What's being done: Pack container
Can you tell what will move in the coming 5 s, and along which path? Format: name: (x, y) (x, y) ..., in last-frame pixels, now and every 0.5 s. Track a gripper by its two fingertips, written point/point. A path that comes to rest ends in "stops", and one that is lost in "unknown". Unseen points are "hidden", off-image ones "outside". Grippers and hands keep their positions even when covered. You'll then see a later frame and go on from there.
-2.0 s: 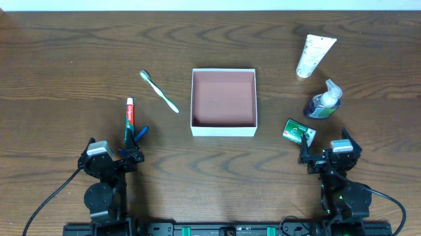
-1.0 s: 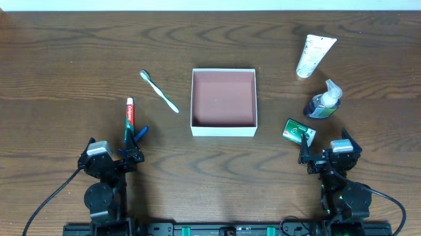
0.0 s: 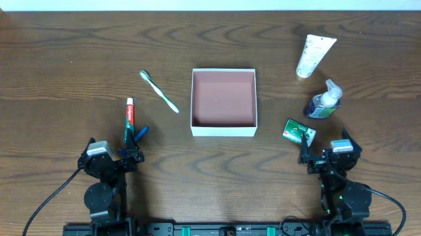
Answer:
blue soap pump bottle: (324, 102) (324, 102) (324, 102) (324, 102) (324, 102) (324, 102) (324, 102) (325, 103) (317, 100) (297, 84) (272, 68)
robot's right gripper: (304, 133)/(341, 129) (307, 132)/(345, 129) (312, 123)/(351, 119) (299, 78)/(336, 69) (312, 86)/(347, 84) (318, 97)/(347, 99) (321, 95)/(339, 94) (326, 93)/(334, 92) (321, 92)/(329, 91) (301, 64)/(309, 62) (272, 47)/(280, 44)

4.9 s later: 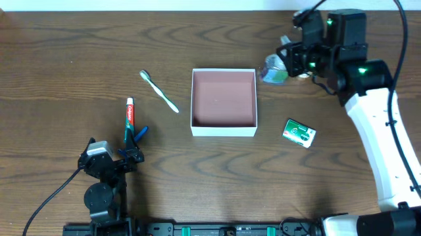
blue soap pump bottle: (278, 64) (250, 81) (241, 77) (245, 77) (244, 76) (244, 77) (243, 77) (241, 77) stops
white box with pink interior: (224, 102) (224, 102) (231, 103) stops
robot's right gripper: (280, 50)/(288, 47) (244, 51)/(247, 50) (232, 50)/(236, 49) (233, 52)/(237, 49) (232, 51)/(235, 48) (231, 54)/(234, 52) (226, 56)/(238, 48) (226, 54)/(238, 46) (212, 53)/(221, 45) (206, 74)/(210, 71) (214, 80)/(217, 78)

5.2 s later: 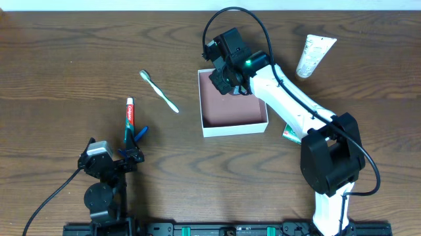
blue soap pump bottle: (238, 76) (238, 76) (239, 76) (239, 74) (237, 76) (239, 76) (245, 73) stops
robot's right gripper: (219, 78)/(222, 76) (229, 73)/(231, 71) (234, 70)/(236, 69) (232, 64)/(233, 63) (222, 83)/(223, 82) (229, 87)/(230, 86) (236, 83)/(236, 82) (236, 76)/(237, 75) (211, 81)/(219, 72) (279, 24)/(312, 13) (314, 35)/(339, 27)

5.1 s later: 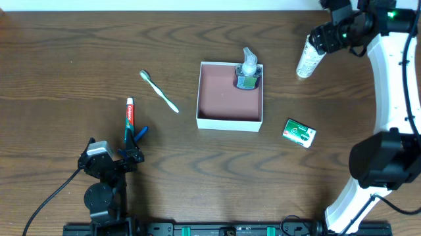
white lotion tube: (314, 56) (313, 55) (312, 54) (310, 54) (303, 37) (283, 41) (262, 63) (247, 78) (244, 76) (245, 74) (247, 78)
robot's right gripper: (310, 41)/(333, 32) (309, 48)/(325, 40) (322, 48)/(325, 47) (322, 45)/(322, 45) (313, 32)/(313, 32) (300, 26)/(300, 26) (267, 63)/(267, 63) (250, 69)/(250, 69) (246, 60)/(246, 60) (249, 60)/(249, 60) (250, 62)/(250, 62)

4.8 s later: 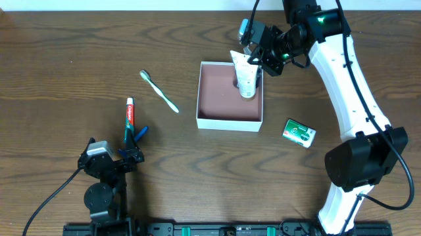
white lotion tube: (246, 75) (249, 82) (253, 83) stops
small green soap box: (299, 133) (299, 133) (299, 133) (299, 133) (299, 133) (299, 133) (299, 133) (294, 133) (289, 135) stops
robot's right gripper: (250, 61)/(250, 61) (248, 67)/(251, 59) (246, 71)/(252, 55) (241, 54)/(252, 35) (290, 42)/(329, 40) (309, 97)/(342, 108) (295, 117)/(320, 135) (280, 116)/(306, 126) (277, 122)/(303, 129) (278, 125)/(306, 129) (277, 129)/(306, 130)

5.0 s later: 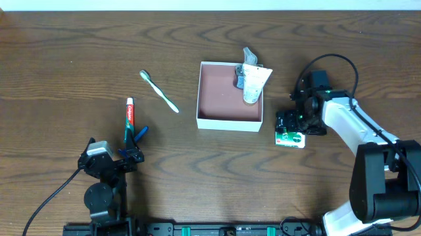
small green soap box: (290, 137) (287, 138) (283, 138) (284, 138) (286, 128) (287, 110) (269, 104) (251, 98) (249, 99) (226, 103) (217, 105)
robot's right gripper: (277, 129)/(306, 130) (272, 135)/(301, 138) (268, 135)/(297, 137) (270, 138)/(297, 139) (270, 131)/(295, 132) (278, 102)/(305, 103) (251, 96)/(279, 96) (237, 95)/(264, 96) (234, 96)/(263, 96) (233, 95)/(264, 96) (234, 88)/(266, 89)

